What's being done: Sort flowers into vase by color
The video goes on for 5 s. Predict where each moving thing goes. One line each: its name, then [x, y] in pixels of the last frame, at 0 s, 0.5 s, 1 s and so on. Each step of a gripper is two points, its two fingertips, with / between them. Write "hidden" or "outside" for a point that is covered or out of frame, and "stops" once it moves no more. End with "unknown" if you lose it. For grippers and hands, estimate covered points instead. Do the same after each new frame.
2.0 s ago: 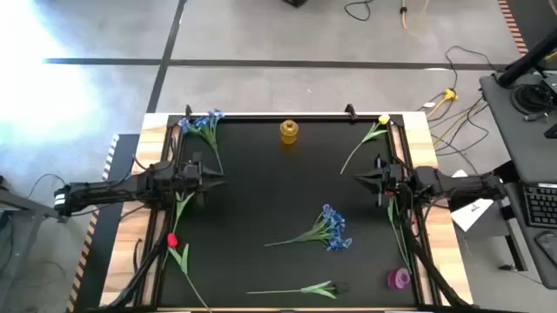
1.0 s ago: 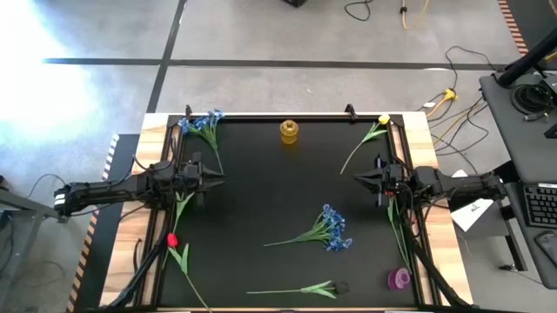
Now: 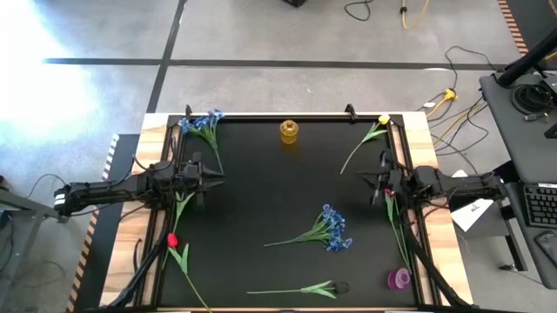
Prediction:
blue flower bunch: [320, 230] [320, 230] [320, 230] [320, 230] [320, 230] [320, 230] [320, 230] [313, 222] [311, 192] [297, 139] [288, 93]
right gripper: [357, 177]/[357, 172] [359, 173]/[361, 168] [362, 169]/[366, 164] [366, 160]/[373, 157] [363, 158]/[373, 153] [345, 181]/[352, 163] [318, 230]/[317, 215] [309, 228]/[305, 222] [308, 194]/[310, 192] [298, 147]/[303, 146] [291, 105]/[295, 102]

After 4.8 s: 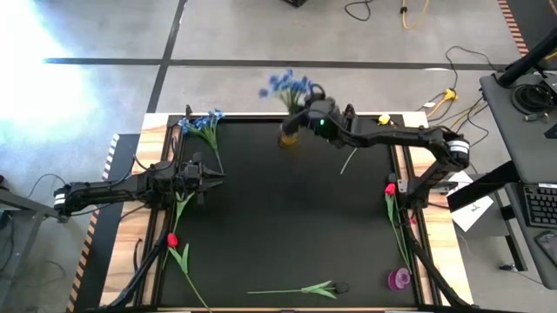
blue flower bunch: [289, 98] [285, 84] [285, 91] [285, 98] stops
blue flower bunch: [205, 132] [205, 132] [205, 132] [205, 132] [205, 132] [205, 132] [207, 133] [225, 120] [248, 112] [272, 106] [295, 101]
left gripper: [225, 175]/[225, 182] [225, 175]/[225, 182] [223, 168]/[222, 175] [220, 162]/[219, 168] [219, 148]/[218, 156] [219, 132]/[208, 139] [216, 131]/[210, 135] [234, 122]/[230, 125] [255, 116]/[251, 120] [275, 112]/[271, 116] [295, 109]/[292, 113]
right gripper: [292, 110]/[296, 107] [290, 97]/[294, 94] [289, 104]/[293, 100] [287, 112]/[292, 107] [296, 121]/[304, 108] [306, 140]/[308, 127] [308, 145]/[320, 131] [312, 145]/[325, 131] [316, 148]/[327, 133] [320, 151]/[329, 134] [324, 154]/[331, 136]

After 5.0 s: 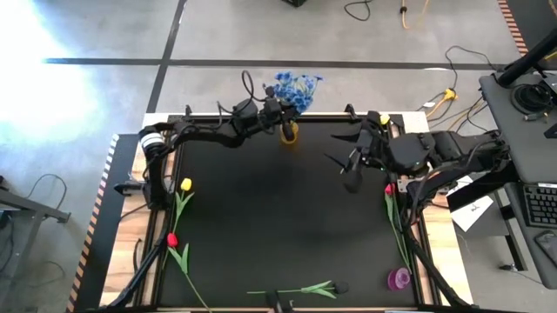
blue flower bunch: [295, 101] [292, 110] [289, 120] [285, 130] stops
left gripper: [295, 109]/[292, 113] [287, 111]/[282, 119] [279, 114]/[272, 126] [272, 116]/[263, 132] [253, 133]/[258, 150] [255, 142]/[260, 158] [245, 143]/[250, 159] [243, 143]/[249, 159] stops
right gripper: [324, 154]/[331, 136] [330, 159]/[337, 142] [335, 165]/[344, 148] [341, 170]/[351, 154] [366, 189]/[377, 176] [380, 190]/[392, 178] [380, 188]/[395, 178] [382, 184]/[397, 175] [383, 182]/[398, 173] [378, 180]/[392, 173] [377, 181]/[389, 175]

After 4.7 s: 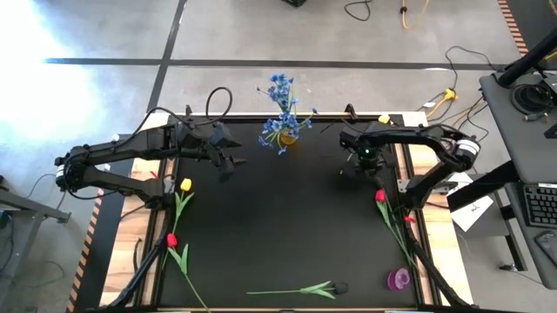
black tulip with bare stem: [393, 214] [395, 213] [396, 212] [389, 207] [381, 201] [376, 197] [375, 197] [363, 176] [337, 132] [315, 99] [301, 93]
red tulip: [391, 223] [391, 223] [391, 223] [388, 220] [384, 217] [381, 216] [380, 217] [369, 209] [353, 199] [348, 202] [346, 203]
left gripper: [242, 144]/[247, 160] [240, 147]/[245, 162] [239, 149]/[243, 165] [225, 142]/[231, 158] [208, 133]/[215, 148] [198, 128]/[207, 143] [199, 130]/[209, 144] [203, 130]/[211, 146] [209, 139]/[214, 156] [211, 161]/[215, 175] [221, 171]/[224, 185]
right gripper: [374, 180]/[388, 172] [379, 182]/[390, 177] [385, 185]/[391, 181] [380, 181]/[386, 178] [373, 175]/[378, 173] [369, 173]/[373, 171] [368, 175]/[372, 173] [356, 160]/[361, 158] [335, 125]/[339, 122] [315, 93]/[319, 90] [302, 89]/[306, 85]

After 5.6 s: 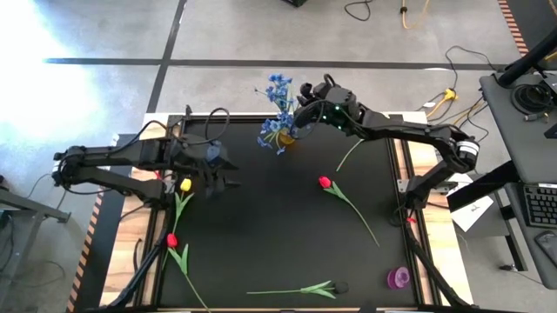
black tulip with leaves: [309, 290] [309, 290] [309, 290] [309, 290] [309, 290] [309, 290] [309, 271] [295, 223] [259, 150] [229, 94] [256, 84]
left gripper: [239, 168]/[242, 183] [259, 192]/[259, 210] [265, 245]/[259, 263] [283, 262]/[278, 280] [301, 278]/[298, 296] [309, 284]/[307, 295] [312, 267]/[310, 274] [298, 219]/[297, 225] [264, 146]/[264, 152] [234, 96]/[232, 101] [259, 87]/[259, 92]
right gripper: [297, 103]/[303, 94] [304, 113]/[315, 101] [319, 163]/[320, 144] [332, 209]/[333, 190] [346, 255]/[346, 236] [364, 261]/[362, 242] [367, 263]/[370, 244] [359, 253]/[366, 235] [345, 227]/[355, 210] [329, 163]/[330, 142] [304, 141]/[312, 123]

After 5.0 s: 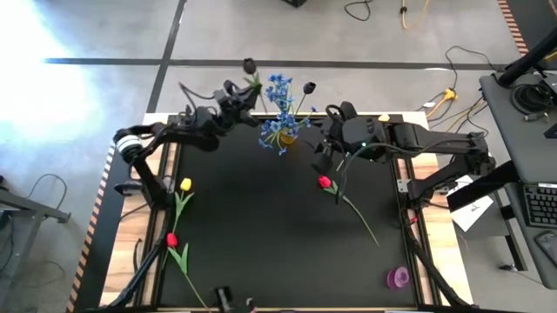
black tulip with bare stem: [301, 103] [301, 103] [301, 103] [298, 101] [296, 97] stops
black tulip with leaves: [256, 84] [273, 81] [278, 85] [284, 97] [277, 103] [272, 103] stops
red tulip: [346, 203] [346, 203] [346, 203] [346, 203] [346, 203] [346, 203] [346, 203] [346, 203] [342, 209] [359, 241] [383, 259]
left gripper: [259, 87]/[259, 92] [277, 83]/[276, 89] [282, 86]/[280, 92] [283, 95]/[282, 103] [271, 97]/[275, 109] [252, 104]/[255, 117] [245, 132]/[246, 146] [237, 170]/[236, 183] [235, 186]/[236, 197] [236, 200]/[237, 206] [242, 201]/[240, 208]
right gripper: [304, 141]/[312, 123] [300, 140]/[310, 124] [300, 141]/[308, 126] [306, 151]/[316, 134] [316, 163]/[326, 147] [325, 180]/[335, 166] [330, 197]/[340, 185] [335, 197]/[339, 191] [335, 203]/[339, 199] [357, 237]/[361, 233] [384, 251]/[389, 249]

